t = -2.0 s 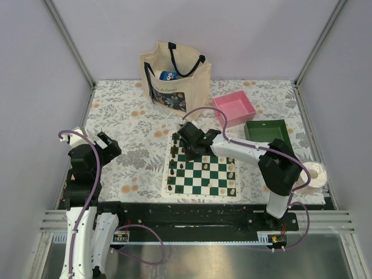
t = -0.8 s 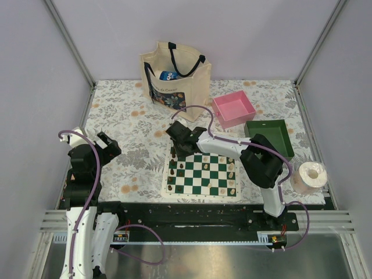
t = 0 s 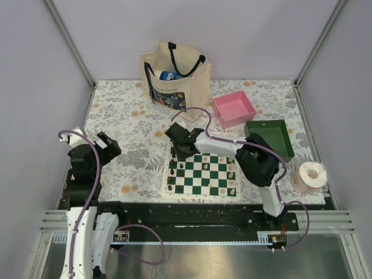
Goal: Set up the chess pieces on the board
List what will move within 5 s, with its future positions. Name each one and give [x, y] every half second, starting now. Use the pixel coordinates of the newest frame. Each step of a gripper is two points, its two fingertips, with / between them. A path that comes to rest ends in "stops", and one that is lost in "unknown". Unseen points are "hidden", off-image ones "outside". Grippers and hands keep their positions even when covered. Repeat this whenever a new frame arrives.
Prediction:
robot's right gripper: [181, 157]/[184, 156] [181, 157]/[184, 156] [180, 153]/[184, 152] [192, 140]/[198, 139] [196, 141]/[201, 140] [196, 143]/[201, 142] [197, 143]/[199, 143] [196, 151]/[198, 151] [186, 175]/[187, 174] [183, 178]/[185, 177] [181, 178]/[182, 178]

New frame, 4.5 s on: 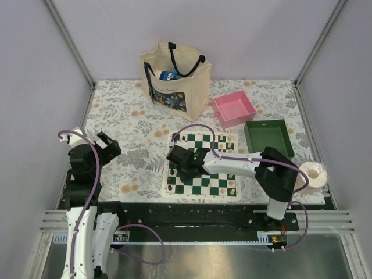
robot's right gripper: [183, 178]/[185, 178] [180, 179]/[182, 178] [179, 179]/[181, 178] [179, 179]/[181, 178] [178, 176]/[185, 173] [199, 159]/[209, 156] [197, 156]/[213, 153] [196, 156]/[214, 153] [193, 158]/[211, 155] [193, 156]/[210, 155] [191, 153]/[208, 152]

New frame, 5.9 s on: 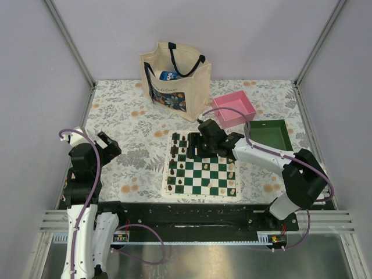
robot's right gripper: [188, 156]/[201, 155] [187, 155]/[201, 154] [190, 145]/[209, 143] [190, 148]/[207, 145] [192, 153]/[206, 150] [198, 153]/[209, 152] [199, 156]/[209, 155] [201, 156]/[209, 156] [202, 157]/[210, 156] [203, 158]/[208, 158] [206, 157]/[208, 157]

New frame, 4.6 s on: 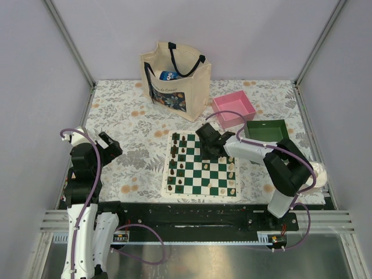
light pawn: [206, 158] hidden hidden hidden hidden hidden [223, 167] [223, 167] [223, 167] [223, 167] hidden
robot's right gripper: [203, 157]/[208, 157] [208, 156]/[210, 156] [219, 166]/[221, 166] [221, 165]/[223, 165] [222, 165]/[225, 165] [218, 164]/[226, 164] [211, 161]/[220, 160] [204, 163]/[213, 162] [204, 165]/[208, 165] [209, 164]/[210, 164] [223, 176]/[225, 176]

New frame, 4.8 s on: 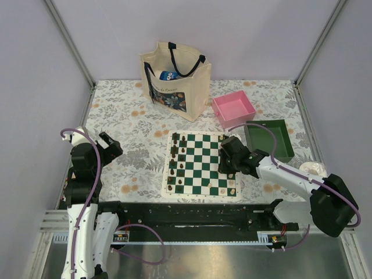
robot's right gripper: [219, 170]/[221, 170] [225, 176]/[226, 176] [222, 174]/[224, 174] [219, 173]/[226, 173] [209, 173]/[218, 172] [204, 184]/[212, 182] [206, 184]/[210, 183] [207, 184]/[211, 183] [209, 185]/[212, 184] [213, 177]/[214, 177] [222, 181]/[224, 181]

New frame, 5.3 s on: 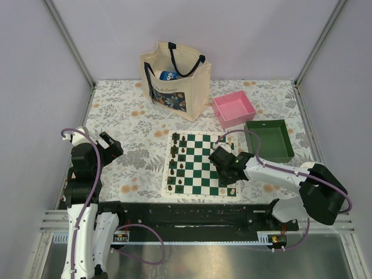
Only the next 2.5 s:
robot's left gripper: [100, 153]/[118, 142] [100, 153]/[118, 142] [100, 153]/[118, 142] [100, 153]/[118, 142] [93, 155]/[110, 141] [87, 154]/[102, 137]
robot's right gripper: [223, 183]/[225, 182] [222, 183]/[224, 182] [214, 177]/[225, 174] [242, 141]/[263, 145] [254, 132]/[273, 141] [255, 131]/[273, 140]

